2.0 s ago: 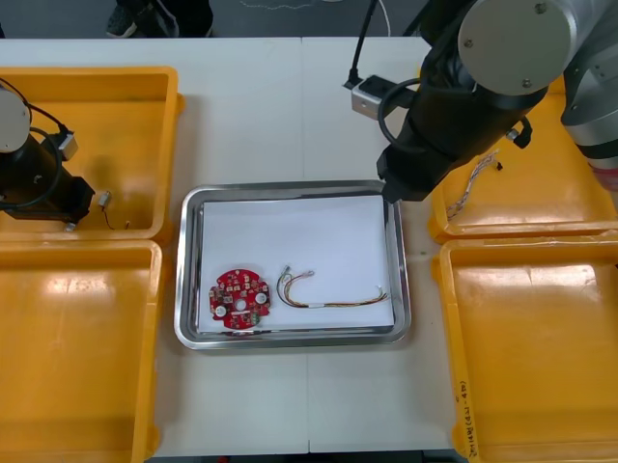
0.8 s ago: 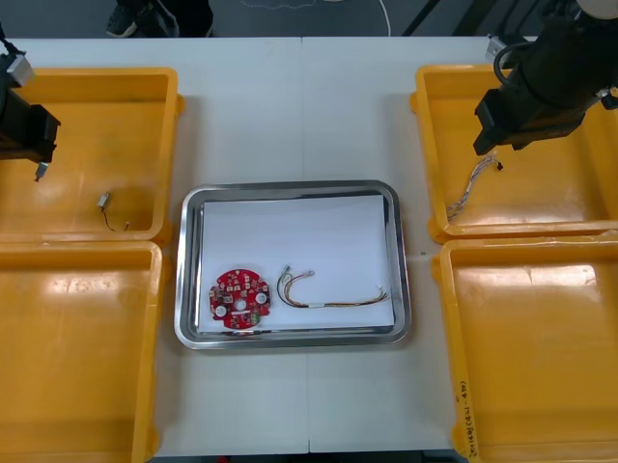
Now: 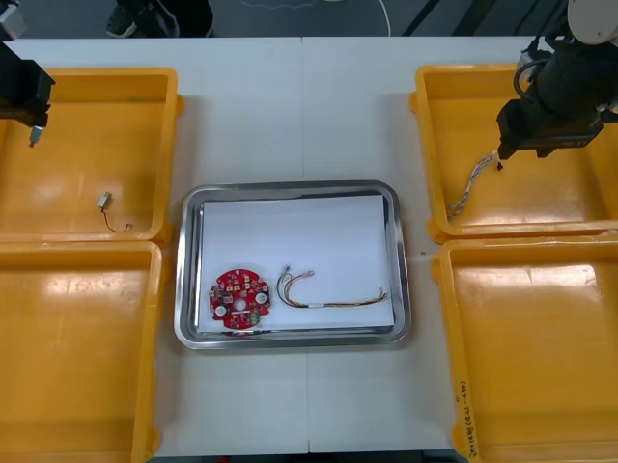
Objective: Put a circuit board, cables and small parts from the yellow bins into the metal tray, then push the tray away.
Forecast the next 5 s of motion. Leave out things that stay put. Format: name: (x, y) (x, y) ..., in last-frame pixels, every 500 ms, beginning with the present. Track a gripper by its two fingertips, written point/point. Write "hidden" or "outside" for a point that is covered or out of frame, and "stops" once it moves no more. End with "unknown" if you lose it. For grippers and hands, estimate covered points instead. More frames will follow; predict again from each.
small silver motor with wire: (36, 134) (89, 155) (89, 155) (89, 155) (89, 155) (89, 155) (89, 155) (89, 155) hidden hidden hidden
robot's left gripper: (49, 123)/(47, 123) (62, 126)/(28, 126) (57, 133)/(23, 134) (76, 137)/(43, 139) (92, 139)/(61, 151) (111, 142)/(83, 155) (114, 148)/(88, 161) (115, 149)/(89, 163) (120, 152)/(96, 167) (110, 157)/(105, 161) (108, 152)/(101, 156)
robot's right gripper: (499, 159)/(531, 157) (488, 160)/(519, 165) (466, 158)/(494, 167) (462, 171)/(489, 182) (450, 180)/(475, 193) (449, 187)/(474, 200) (450, 189)/(475, 202) (451, 191)/(475, 205) (457, 195)/(469, 201) (463, 198)/(463, 198) (462, 198)/(463, 199)

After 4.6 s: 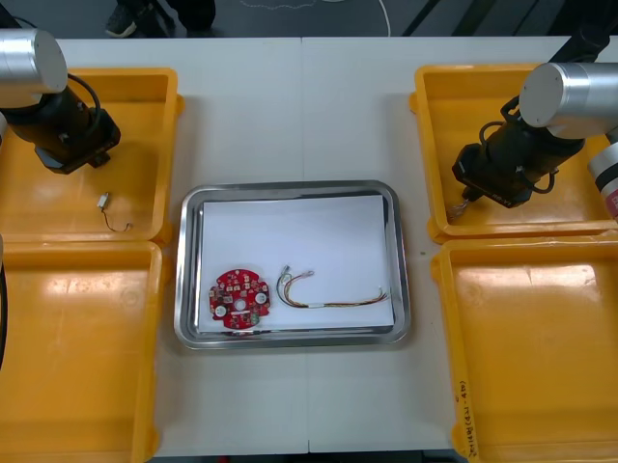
small silver motor with wire: hidden hidden hidden hidden hidden (193, 195) (207, 206) (227, 224) (228, 236) stops
twisted white and blue cable: (475, 184) (475, 185) (474, 186) (471, 183) (466, 178) (462, 174) (458, 177) (457, 183) stops
robot's left gripper: (110, 158)/(105, 161) (106, 146)/(100, 149) (101, 127)/(93, 129) (138, 126)/(130, 127) (171, 151)/(163, 152) (204, 182)/(196, 182) (218, 221)/(211, 221) (245, 227)/(237, 227) (245, 241)/(238, 241) (242, 249)/(235, 249) (254, 245)/(224, 245)
robot's right gripper: (463, 198)/(463, 198) (464, 200)/(464, 200) (471, 199)/(471, 200) (466, 181)/(467, 182) (468, 182)/(468, 182) (457, 171)/(458, 171) (451, 174)/(452, 174) (450, 182)/(451, 182) stops

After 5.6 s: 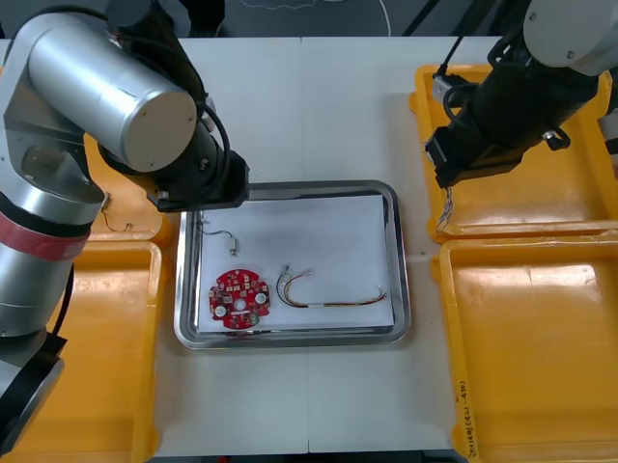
small silver motor with wire: (107, 207) (107, 207) (107, 207) (107, 207) (107, 207) (107, 207) (107, 207) (107, 207) (107, 207) (106, 209) (95, 197)
twisted white and blue cable: (443, 187) (412, 195) (383, 203) (354, 212) (336, 219) (334, 223) (334, 231) (334, 237) (336, 241) stops
robot's left gripper: (240, 203)/(207, 205) (205, 175)/(170, 177) (146, 149)/(110, 154) (116, 162)/(83, 160) (107, 169)/(77, 169) (119, 188)/(90, 185) (126, 190)/(99, 187) (127, 196)/(100, 193) (125, 206)/(100, 203) (113, 202)/(107, 201) (107, 198)/(101, 197)
robot's right gripper: (438, 186)/(439, 186) (413, 195)/(414, 194) (385, 210)/(385, 209) (360, 217)/(360, 217) (338, 221)/(338, 221) (339, 220)/(339, 219) (339, 227)/(339, 227) (337, 237)/(337, 237) (336, 245)/(335, 230) (338, 252)/(335, 224) (363, 238)/(361, 209)

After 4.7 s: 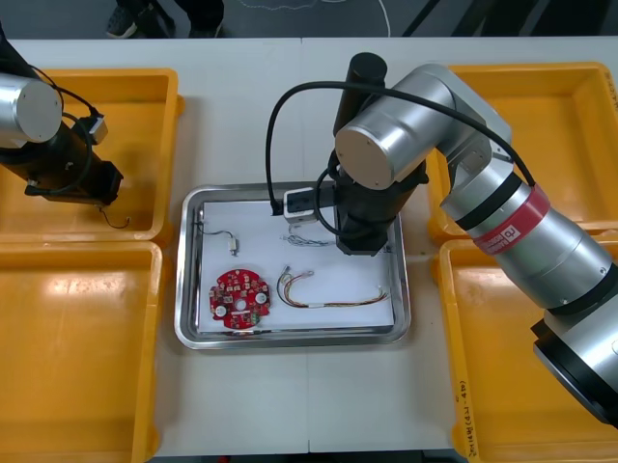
small silver motor with wire: (105, 209) (88, 189) (80, 169) (100, 151) (145, 146) (205, 168) (236, 204) (246, 224) (254, 233) (261, 242) (258, 245)
robot's left gripper: (113, 201)/(107, 201) (98, 184)/(91, 183) (85, 160)/(78, 159) (105, 137)/(97, 138) (139, 134)/(130, 136) (205, 156)/(197, 158) (243, 191)/(235, 192) (240, 221)/(232, 221) (257, 229)/(250, 230) (261, 232)/(254, 232) (264, 232)/(247, 233)
robot's right gripper: (346, 251)/(343, 222) (361, 228)/(366, 199) (373, 212)/(387, 186) (407, 217)/(427, 193) (454, 228)/(476, 206) (475, 248)/(501, 231) (496, 264)/(525, 253) (515, 277)/(546, 269) (536, 277)/(569, 273) (533, 275)/(566, 273) (535, 291)/(569, 289)

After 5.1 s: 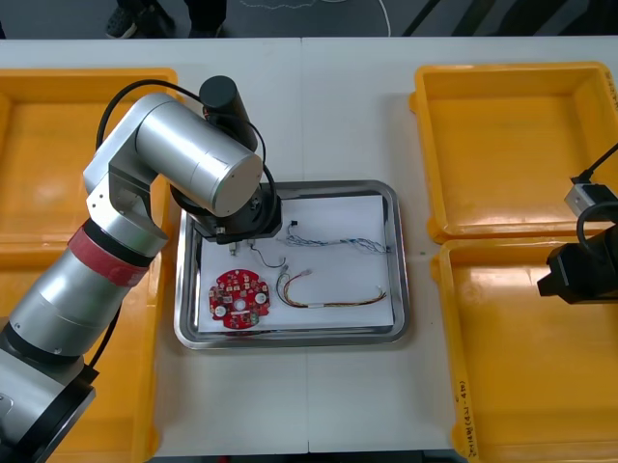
robot's left gripper: (269, 231)/(242, 233) (264, 233)/(234, 234) (247, 203)/(214, 208) (209, 159)/(175, 164) (151, 146)/(115, 152) (106, 154)/(70, 152) (63, 178)/(26, 180) (41, 227)/(3, 230) (31, 258)/outside (27, 263)/outside (30, 276)/outside
robot's right gripper: (536, 292)/(570, 291) (535, 295)/(569, 294) (531, 296)/(565, 295) (531, 296)/(565, 295) (531, 296)/(565, 295) (531, 296)/(565, 295) (531, 296)/(565, 296) (531, 296)/(565, 296) (525, 298)/(556, 289) (498, 300)/(519, 276) (451, 298)/(462, 266)

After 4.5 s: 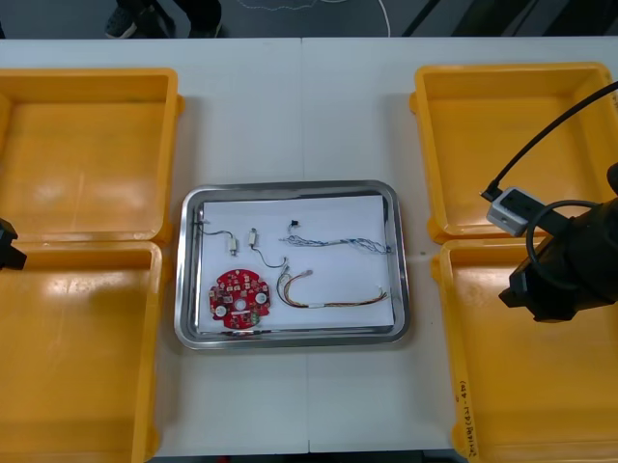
robot's left gripper: (27, 263)/outside (30, 276)/outside stops
robot's right gripper: (498, 300)/(519, 276) (451, 298)/(462, 266) (399, 302)/(405, 266) (362, 303)/(363, 266) (339, 318)/(336, 282) (320, 330)/(316, 294) (304, 344)/(300, 309) (296, 352)/(291, 318) (297, 360)/(290, 326) (297, 363)/(291, 330) (295, 357)/(291, 338)

